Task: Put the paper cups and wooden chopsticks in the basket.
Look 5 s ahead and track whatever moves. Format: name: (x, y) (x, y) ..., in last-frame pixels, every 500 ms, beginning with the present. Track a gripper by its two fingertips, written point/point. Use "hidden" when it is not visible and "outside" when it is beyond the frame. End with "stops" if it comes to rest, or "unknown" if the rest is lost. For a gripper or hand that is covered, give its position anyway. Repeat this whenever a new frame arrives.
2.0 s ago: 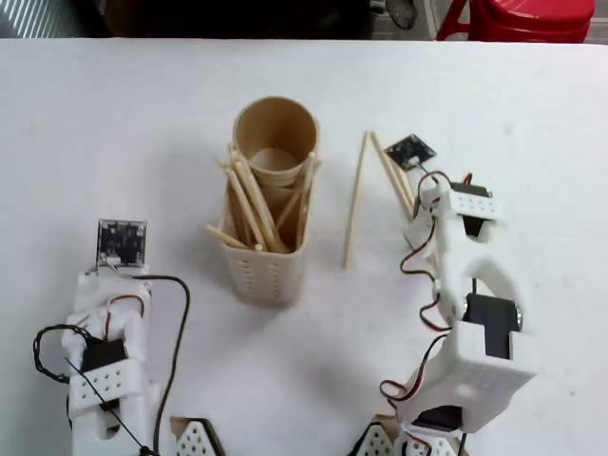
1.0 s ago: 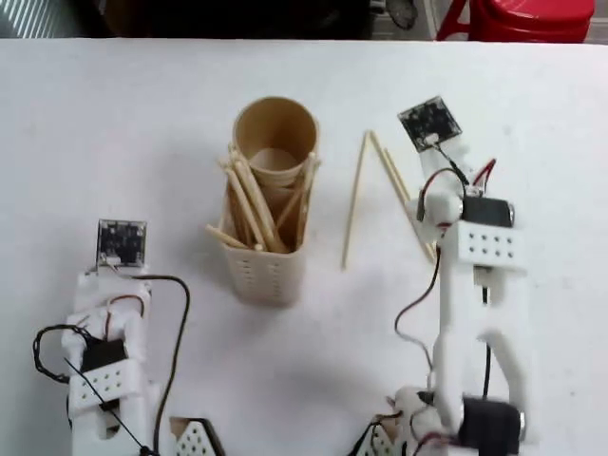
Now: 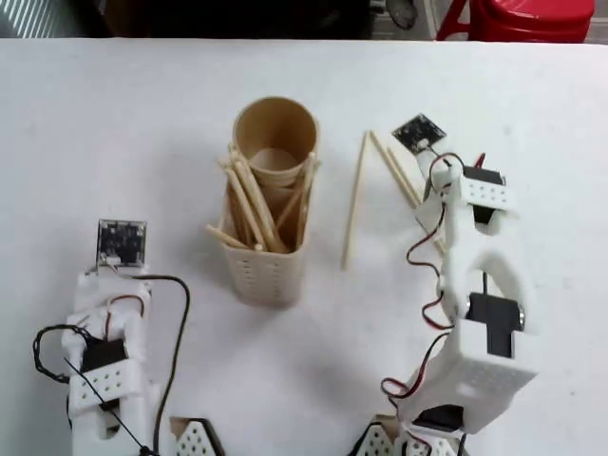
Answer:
wooden chopstick: (420, 216) (420, 216) (420, 216) (420, 216) (420, 216) (422, 218) (427, 216) (433, 213) (431, 197) (401, 132) (275, 101)
right gripper: (418, 211)/(428, 205) (414, 212)/(427, 204) (410, 212)/(426, 203) (407, 213)/(425, 201) (411, 217)/(427, 206) (417, 216)/(427, 210) (423, 215)/(432, 210) (429, 214)/(438, 209) (428, 205)/(437, 200) (400, 166)/(411, 161) (276, 133)/(289, 126)

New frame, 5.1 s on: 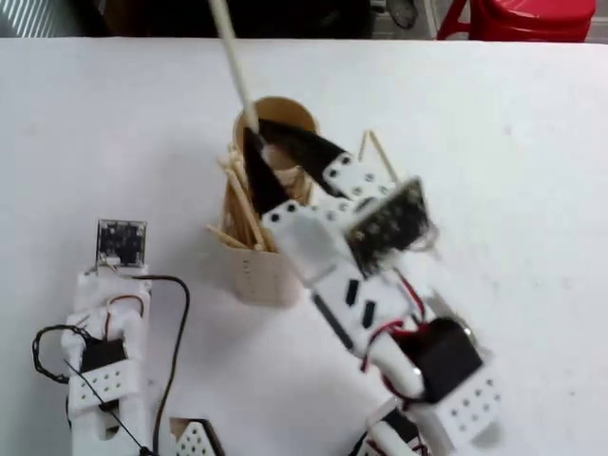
wooden chopstick: (245, 97) (248, 156) (250, 216) (251, 228) (251, 228) (251, 228) (251, 228) (251, 227) stops
wooden chopstick: (407, 196) (407, 196) (407, 196) (407, 196) (406, 196) (417, 195) (427, 169) (390, 138) (325, 150) (260, 162) (229, 189)
right gripper: (247, 127)/(259, 120) (318, 164)/(334, 153) (389, 200)/(408, 185) (400, 206)/(421, 191) (399, 202)/(416, 191) (413, 195)/(422, 190) (425, 182)/(434, 178) (398, 160)/(412, 153) (351, 141)/(374, 127) (303, 122)/(336, 101) (348, 175)/(379, 158)

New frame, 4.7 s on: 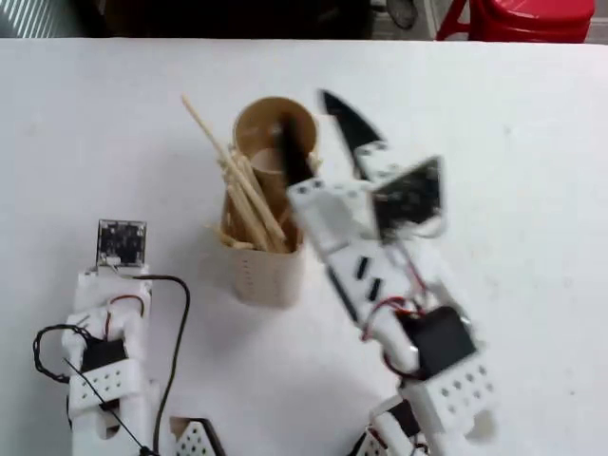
wooden chopstick: (234, 167) (226, 204) (143, 206) (143, 206) (143, 206) (143, 206) (143, 206) (145, 206) (148, 204) (159, 141) (173, 62)
left gripper: (123, 277)/(135, 277) (123, 277)/(135, 277) (141, 276)/(152, 276) (146, 267)/(159, 270) (55, 224)/(77, 226) (69, 194)/(84, 215) (129, 191)/(136, 220) (149, 197)/(154, 216) (151, 200)/(154, 209) (160, 139)/(166, 144) (169, 62)/(182, 64)
right gripper: (284, 115)/(321, 90) (390, 216)/(418, 203) (400, 300)/(410, 294) (398, 306)/(408, 301) stops

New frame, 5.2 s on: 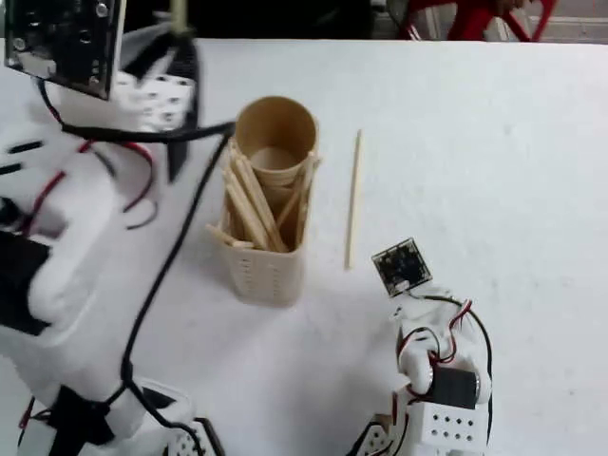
wooden chopstick: (179, 30) (257, 32) (293, 171) (275, 213) stops
wooden chopstick: (353, 200) (353, 200) (353, 200) (353, 200) (353, 200) (353, 200) (356, 201) (362, 203) (368, 205) (394, 234) (399, 241)
left gripper: (173, 31)/(188, 32) (251, 31)/(267, 34) (282, 28)/(313, 41) (165, 47)/(198, 61) (83, 120)/(112, 129) (137, 203)/(158, 202) stops
right gripper: (398, 306)/(408, 301) (398, 306)/(408, 301) (398, 306)/(408, 301) (398, 306)/(408, 301) (400, 296)/(421, 285) (385, 253)/(420, 235) (358, 212)/(387, 199) (361, 210)/(380, 203) (364, 208)/(373, 206) (389, 233)/(399, 231) (390, 238)/(406, 235)

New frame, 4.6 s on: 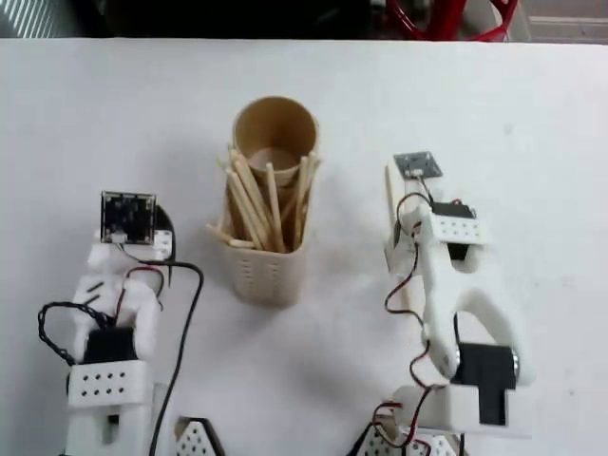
wooden chopstick: (399, 239) (398, 241) (409, 233) (436, 210) (395, 137) (278, 101) (237, 199) (238, 219) stops
left gripper: (138, 205)/(158, 204) (138, 205)/(158, 204) (138, 206)/(158, 205) (138, 207)/(158, 206) (138, 207)/(158, 206) (138, 206)/(158, 205) (138, 207)/(158, 206) (156, 209)/(176, 211) (134, 205)/(154, 204) (102, 199)/(122, 195) (123, 222)/(144, 219)
right gripper: (394, 237)/(404, 236) (389, 239)/(406, 235) (399, 232)/(417, 229) (430, 215)/(442, 214) (386, 161)/(399, 158) (277, 133)/(289, 126) (230, 146)/(253, 128) (313, 205)/(324, 198) (355, 255)/(364, 249) (382, 298)/(392, 292) (379, 307)/(389, 300)

